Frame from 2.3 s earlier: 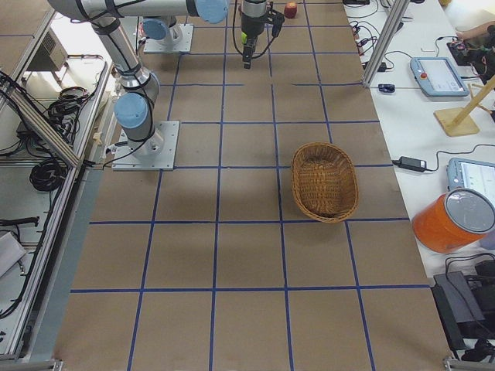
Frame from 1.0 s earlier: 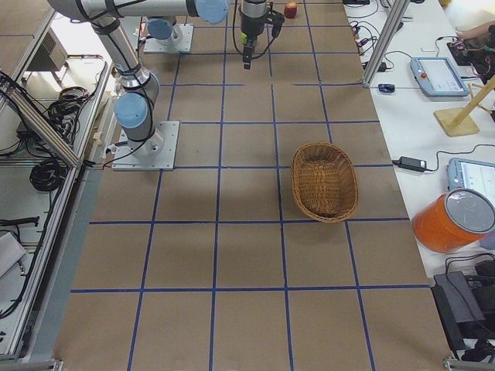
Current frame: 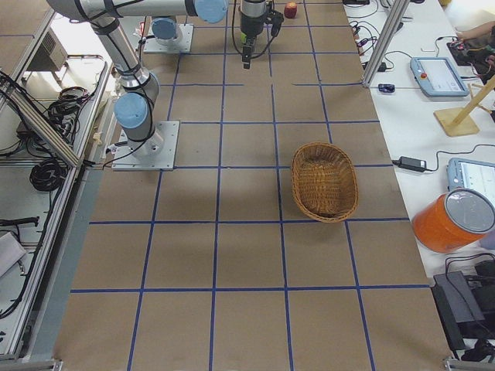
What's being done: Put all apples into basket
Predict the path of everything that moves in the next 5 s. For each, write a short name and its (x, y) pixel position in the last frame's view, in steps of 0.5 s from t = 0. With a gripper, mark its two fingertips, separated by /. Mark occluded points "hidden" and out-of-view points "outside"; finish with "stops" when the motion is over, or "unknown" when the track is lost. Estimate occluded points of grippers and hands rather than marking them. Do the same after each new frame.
green apple: (247, 36) (252, 36) (258, 40) (268, 53) (270, 63) (271, 72) (272, 78) stops
robot's left gripper: (250, 28)/(249, 38) (250, 33)/(249, 42) (256, 33)/(260, 42) (265, 53)/(273, 61) (266, 74)/(278, 81) (270, 46)/(280, 55) outside/(275, 7) outside outside/(249, 4) (247, 4)/(246, 13) (248, 8)/(247, 16)
robot's right gripper: (251, 53)/(247, 69) (252, 53)/(247, 68) (252, 53)/(247, 68) (252, 53)/(247, 69) (253, 53)/(248, 69) (254, 59)/(249, 75) (268, 64)/(265, 80) (272, 61)/(269, 75) (271, 66)/(269, 80) (275, 66)/(274, 79) (276, 69)/(276, 83)

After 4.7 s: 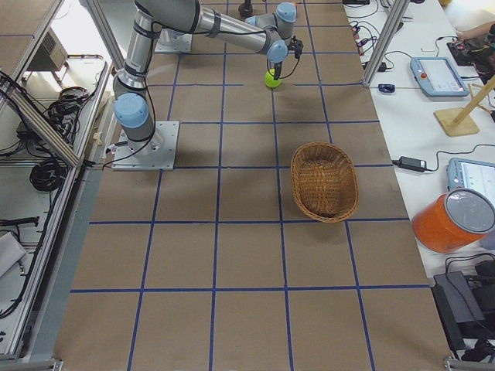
green apple: (272, 78) (272, 78) (279, 76) (291, 102) (305, 139) (319, 176) (325, 193) (326, 197) stops
dark purple apple: (245, 10) (246, 9) (255, 7) (261, 23) (264, 47) (268, 70) hidden hidden hidden (268, 79) (268, 79)
robot's left gripper: (248, 6)/(246, 14) (248, 8)/(248, 16) (257, 5)/(258, 13) (264, 20)/(269, 28) (266, 57)/(273, 64) (265, 75)/(274, 82) (272, 56)/(282, 64) (281, 16)/(286, 25) outside/(291, 4) outside/(291, 6) (294, 5)/(290, 13)
robot's right gripper: (276, 67)/(276, 80) (276, 72)/(275, 85) (281, 71)/(280, 83) (304, 84)/(303, 96) (320, 130)/(323, 144) (327, 176)/(334, 191) (325, 186)/(331, 203) (324, 143)/(333, 160) (305, 82)/(316, 95) (277, 64)/(289, 75) (266, 64)/(278, 75)

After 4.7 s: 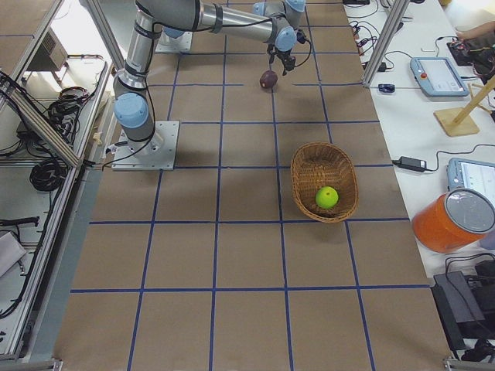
dark purple apple: (268, 79) (268, 79) (268, 79) (275, 80) (288, 89) (311, 117) (317, 146) (324, 171) (333, 178) (338, 182) (338, 182)
red apple: hidden hidden hidden hidden (274, 14) hidden hidden (271, 79) hidden hidden hidden
robot's left gripper: outside/(291, 9) (293, 7)/(289, 15) (291, 8)/(289, 15) (280, 8)/(281, 15) (271, 24)/(275, 31) (266, 58)/(273, 65) (265, 76)/(273, 82) (268, 62)/(278, 71) (264, 22)/(268, 32) outside/(255, 0) outside
robot's right gripper: (271, 64)/(284, 75) (265, 65)/(277, 76) (266, 71)/(278, 82) (270, 76)/(280, 85) (289, 81)/(298, 90) (317, 117)/(323, 130) (327, 155)/(333, 168) (325, 166)/(332, 180) (322, 151)/(330, 169) (314, 101)/(321, 119) (303, 69)/(305, 85)

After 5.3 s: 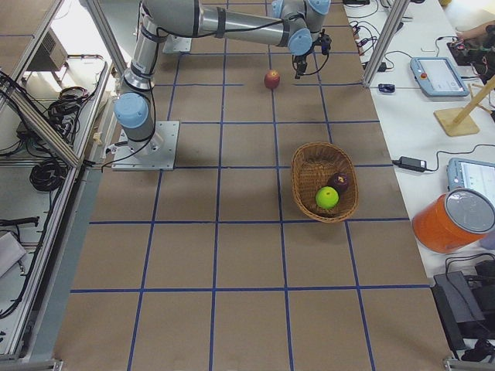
red apple: (271, 79) (271, 79) (271, 79) (273, 79) (283, 80) (293, 86) (303, 117) (313, 148) (314, 158) (315, 165) (316, 171)
robot's right gripper: (296, 64)/(297, 79) (284, 68)/(283, 82) (275, 71)/(274, 85) (273, 74)/(271, 87) (276, 73)/(274, 84) (297, 81)/(293, 93) (308, 116)/(308, 128) (314, 144)/(316, 158) (317, 155)/(319, 169) (314, 158)/(316, 174) (309, 139)/(311, 156)

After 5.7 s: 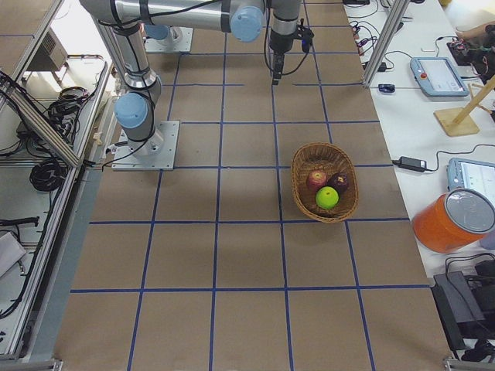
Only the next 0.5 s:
robot's right gripper: (276, 69)/(275, 85) (257, 54)/(255, 69)

